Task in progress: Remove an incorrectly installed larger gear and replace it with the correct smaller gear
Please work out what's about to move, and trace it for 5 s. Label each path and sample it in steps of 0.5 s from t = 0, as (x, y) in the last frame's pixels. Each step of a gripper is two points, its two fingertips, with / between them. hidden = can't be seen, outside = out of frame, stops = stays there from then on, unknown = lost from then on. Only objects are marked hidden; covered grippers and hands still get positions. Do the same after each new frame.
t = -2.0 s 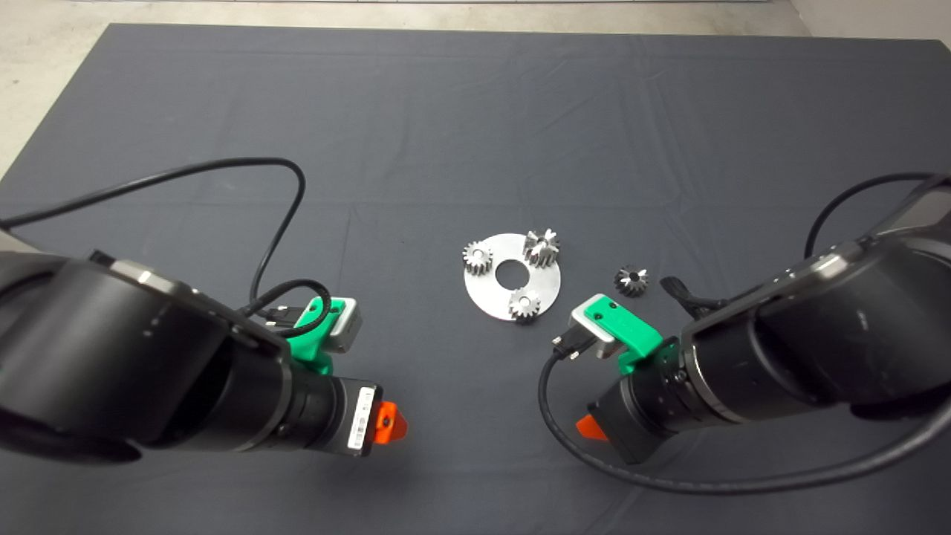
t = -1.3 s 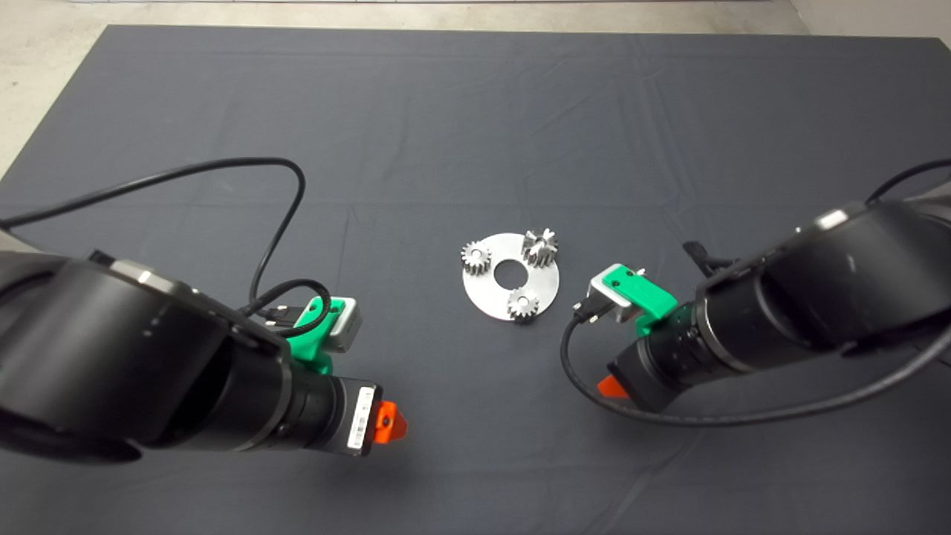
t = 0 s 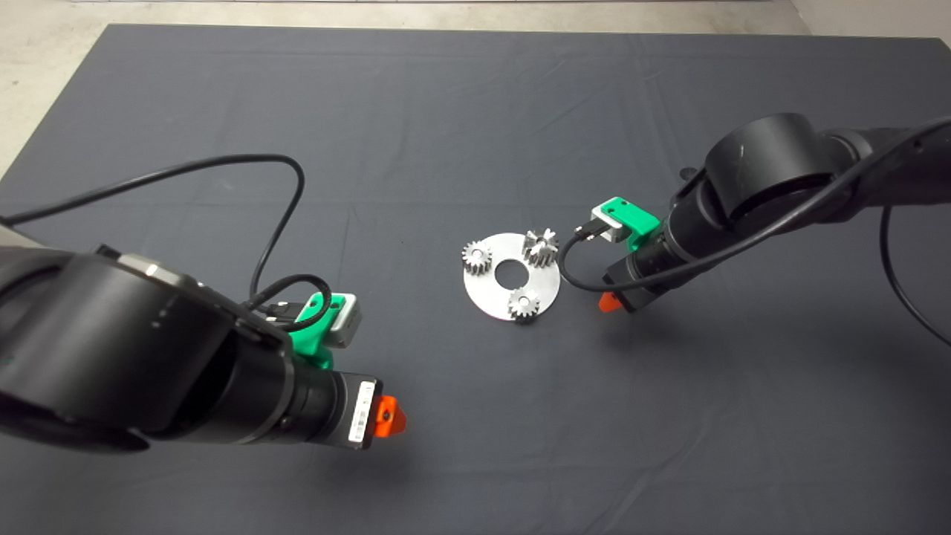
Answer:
robot's right gripper: (607, 311)/(640, 292) (595, 313)/(632, 291) (591, 308)/(632, 285) (591, 318)/(631, 293) (593, 315)/(632, 288) (591, 315)/(633, 285) (576, 297)/(617, 265) (558, 233)/(605, 210) (545, 233)/(593, 215) (537, 228)/(586, 211) (523, 258)/(571, 239)

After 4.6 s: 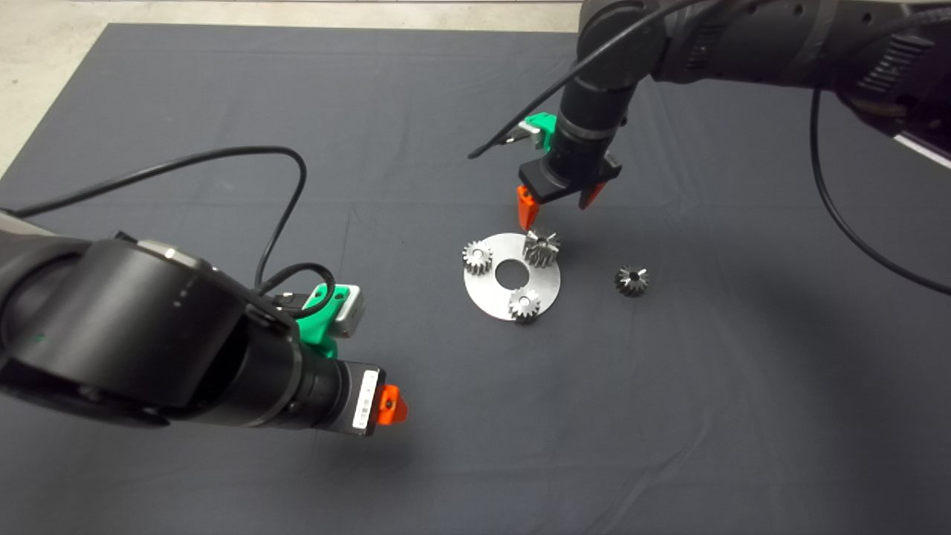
robot's right gripper: (531, 231)/(580, 214) (521, 265)/(568, 246) (514, 274)/(559, 251) (519, 262)/(564, 240) (519, 263)/(564, 242) (520, 266)/(563, 245) (522, 262)/(562, 241) (525, 262)/(559, 244) stops

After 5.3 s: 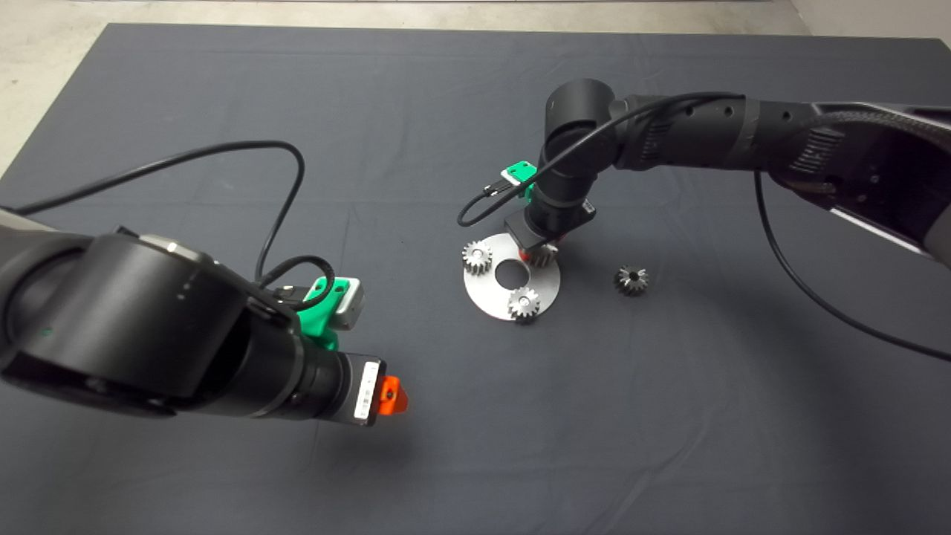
large metal gear: (541, 248) (543, 225) (544, 210) (564, 214) (594, 221) (621, 224) (624, 227) (624, 227) (624, 227) (627, 229) (629, 243)
robot's right gripper: (529, 259)/(553, 247) (529, 249)/(554, 236) (532, 214)/(558, 202) (545, 214)/(572, 202) (596, 229)/(622, 220) (608, 233)/(634, 225) (610, 235)/(636, 226) (610, 235)/(636, 226) (609, 235)/(637, 226) (610, 236)/(638, 226) (613, 245)/(641, 236)

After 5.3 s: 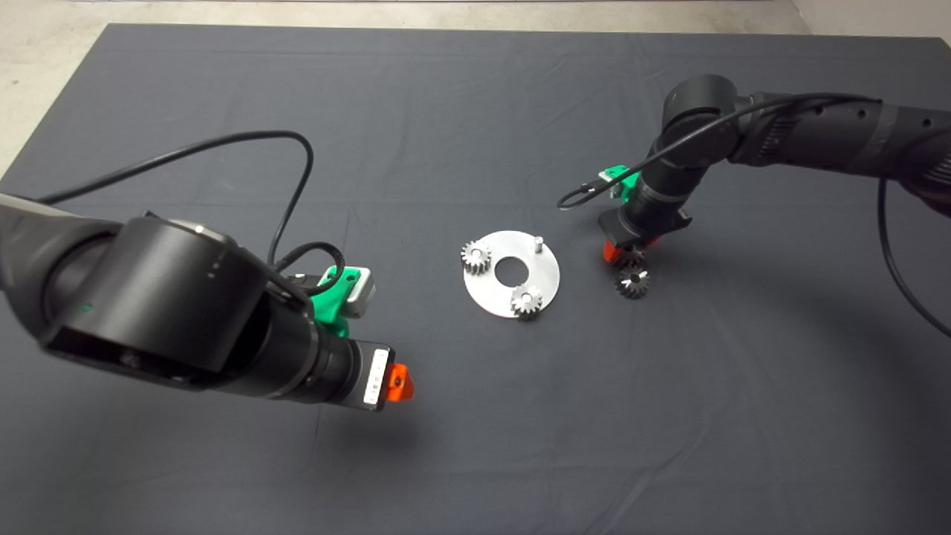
robot's right gripper: (615, 260)/(642, 252) (619, 260)/(653, 250) (618, 261)/(653, 250) (612, 265)/(648, 254) (608, 274)/(645, 265) (621, 288)/(658, 280) (623, 304)/(660, 296) (612, 303)/(648, 292) (605, 287)/(641, 274) (605, 285)/(641, 272) (620, 270)/(657, 261)

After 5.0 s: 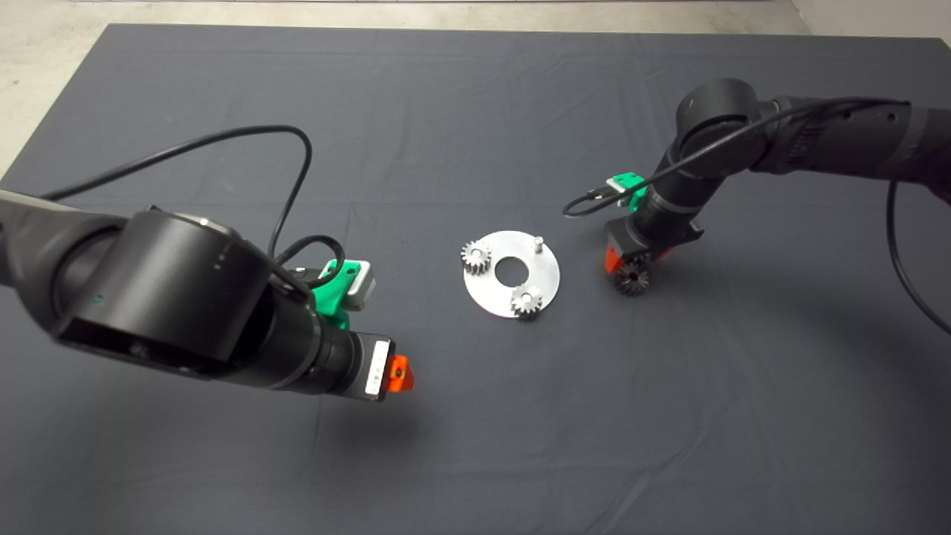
robot's right gripper: (620, 270)/(657, 261) (623, 271)/(660, 263) (613, 279)/(650, 271) (613, 280)/(650, 272) (614, 279)/(652, 272) (613, 279)/(653, 271) (616, 279)/(652, 272) (616, 282)/(651, 274) (616, 286)/(652, 278) (623, 292)/(659, 284) (623, 296)/(659, 289)

